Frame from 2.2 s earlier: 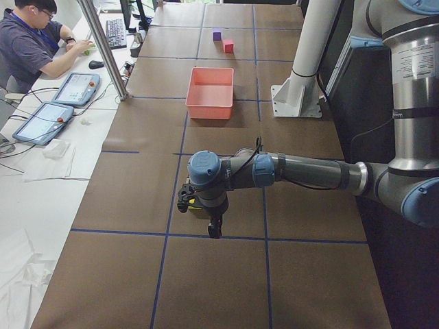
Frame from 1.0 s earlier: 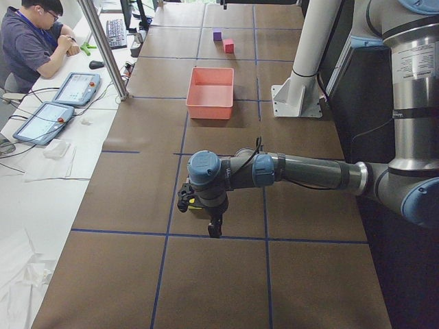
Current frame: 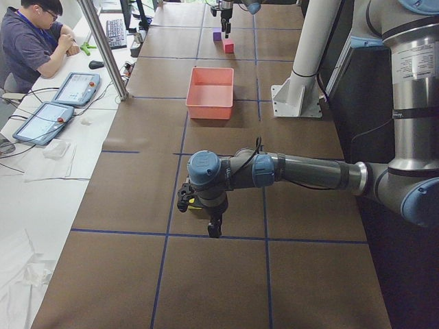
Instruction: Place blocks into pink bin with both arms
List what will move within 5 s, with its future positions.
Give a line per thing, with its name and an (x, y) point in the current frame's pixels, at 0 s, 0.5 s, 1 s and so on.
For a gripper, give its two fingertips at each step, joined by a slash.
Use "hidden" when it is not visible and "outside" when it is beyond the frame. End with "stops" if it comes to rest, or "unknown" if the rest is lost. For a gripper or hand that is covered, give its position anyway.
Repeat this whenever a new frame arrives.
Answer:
red block: (228, 46) (228, 46) (228, 46) (228, 45) (223, 47) (215, 51) (214, 60) (215, 74) (215, 88) stops
robot's left gripper: (219, 234)/(223, 209) (219, 234)/(223, 209) (219, 234)/(223, 209) (219, 234)/(223, 209) (219, 233)/(223, 209) (219, 233)/(223, 209) (219, 233)/(223, 209) (219, 233)/(223, 209) (219, 232)/(223, 208) (202, 221)/(209, 198) (177, 213)/(187, 192)
robot's right gripper: (227, 38)/(224, 32) (230, 45)/(227, 38) (231, 51)/(228, 44) (231, 52)/(228, 47) (228, 51)/(225, 47) (216, 57)/(215, 52) (214, 66)/(215, 61) (216, 80)/(218, 74) (218, 80)/(220, 71) (210, 70)/(211, 61) (200, 48)/(198, 39)

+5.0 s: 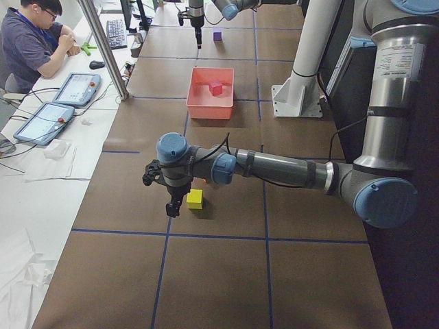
yellow block: (195, 199) (195, 199) (195, 199) (194, 197) (191, 187) (187, 177) (186, 164) (195, 134) (204, 103) (209, 87) (210, 91)
robot's left gripper: (178, 213)/(188, 192) (186, 210)/(191, 189) (194, 210)/(196, 191) (198, 208)/(200, 190) (200, 212)/(202, 194) (197, 207)/(199, 195) (189, 172)/(192, 162) (186, 134)/(187, 125) (204, 104)/(204, 96) (218, 90)/(214, 82) (220, 90)/(214, 80)
robot's right gripper: (200, 50)/(199, 41) (202, 26)/(197, 19) (208, 16)/(202, 10) (210, 15)/(203, 9) (210, 15)/(204, 9) (211, 15)/(204, 9) (211, 14)/(205, 8) (212, 14)/(206, 8) (214, 15)/(208, 9) stops

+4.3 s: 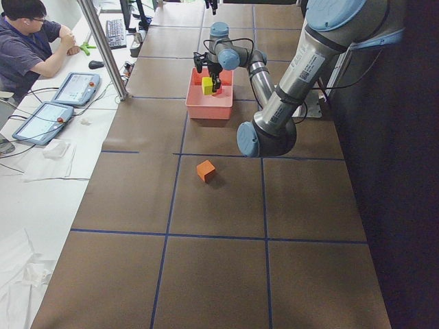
purple block: hidden hidden hidden (217, 35) (217, 35) (216, 35) (212, 35) (205, 36) (201, 42) (202, 54) (206, 67)
yellow block: (209, 86) (210, 90) (211, 94) (212, 97) (212, 97) (212, 97) (212, 97) (212, 97) (212, 97) hidden (212, 97)
robot's left gripper: (214, 92)/(212, 85) (220, 90)/(214, 79) (220, 92)/(214, 81) (219, 92)/(214, 82) (220, 92)/(214, 81) (220, 92)/(214, 81) (220, 95)/(217, 83) (218, 106)/(221, 94) (205, 124)/(211, 111) (196, 145)/(206, 131) (197, 159)/(207, 144)
robot's right gripper: (215, 15)/(209, 9) (216, 15)/(209, 10) (217, 19)/(212, 13) (217, 31)/(214, 25) (221, 35)/(218, 29) (221, 38)/(218, 33) (217, 38)/(214, 34) (209, 39)/(207, 35) (204, 45)/(203, 41) (206, 59)/(205, 54) (211, 73)/(211, 67)

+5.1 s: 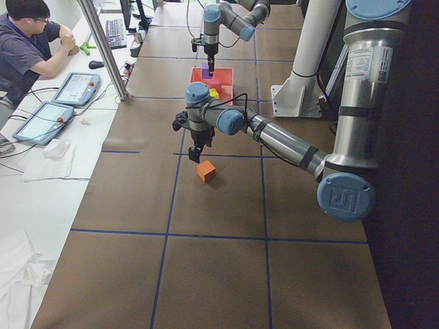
purple block: (207, 71) (204, 83) (202, 91) (202, 91) (202, 91) (202, 91) (202, 91) hidden hidden (202, 91) (202, 91)
orange block: (206, 171) (206, 171) (206, 171) (206, 171) (206, 171) (206, 170) (205, 166) (200, 145) (199, 120) (203, 93) (211, 93)
robot's left gripper: (198, 162)/(209, 147) (198, 165)/(209, 151) (196, 170)/(209, 157) (200, 174)/(213, 161) (203, 177)/(216, 164) (204, 179)/(216, 167) (204, 175)/(214, 166) (199, 158)/(207, 149) (194, 125)/(199, 115) (203, 97)/(205, 87) (210, 94)/(211, 82)
robot's right gripper: (211, 76)/(211, 70) (210, 80)/(209, 70) (209, 74)/(208, 65) (212, 70)/(210, 62) (213, 69)/(211, 61) (213, 69)/(212, 60) (213, 69)/(212, 60) (212, 65)/(210, 56) (211, 54)/(207, 46) (210, 41)/(205, 34) (211, 33)/(206, 26)

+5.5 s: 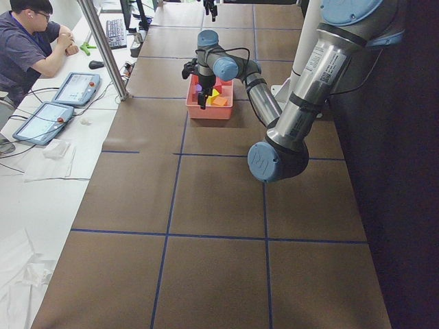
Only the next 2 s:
robot's left gripper: (202, 110)/(209, 98) (184, 143)/(196, 129) (178, 194)/(190, 175) (198, 227)/(206, 204) (208, 233)/(214, 209)
robot's right gripper: (214, 22)/(209, 15) (223, 4)/outside outside stops

